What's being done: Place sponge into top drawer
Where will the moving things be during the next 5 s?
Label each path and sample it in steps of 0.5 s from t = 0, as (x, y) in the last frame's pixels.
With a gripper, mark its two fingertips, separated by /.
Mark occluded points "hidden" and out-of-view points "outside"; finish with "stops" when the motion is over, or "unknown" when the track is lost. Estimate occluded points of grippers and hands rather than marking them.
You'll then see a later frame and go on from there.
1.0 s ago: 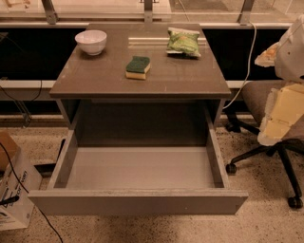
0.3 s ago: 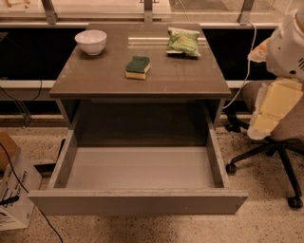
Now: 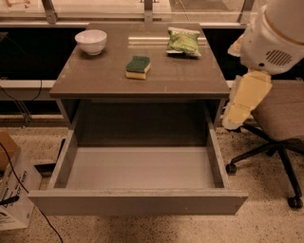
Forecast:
robot gripper with yellow fingers: (230, 126)/(230, 51) (203, 108)/(208, 44) (183, 88)/(192, 36) (178, 84)/(188, 35) (170, 74)/(184, 33) (158, 71)/(172, 38) (148, 72)/(161, 44) (138, 76)/(150, 50) (132, 79)/(142, 54) (129, 80)/(139, 55) (132, 78)/(139, 58)

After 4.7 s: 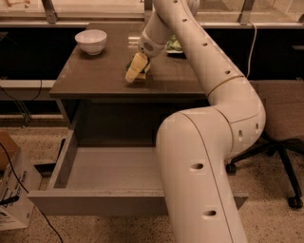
green and yellow sponge: (138, 67) (138, 68) (142, 67) (148, 66) (154, 65) (154, 91) (156, 121) (156, 140) (152, 142) (146, 144) (141, 149)
robot gripper with yellow fingers: (129, 80)/(139, 56) (133, 78)/(140, 59) (139, 76)/(145, 59) (146, 75)/(151, 57) (152, 74)/(158, 55) (152, 100)/(158, 81) (154, 131)/(159, 111) (154, 150)/(160, 131) (149, 152)/(155, 134) (143, 153)/(149, 136) (138, 158)/(145, 140)

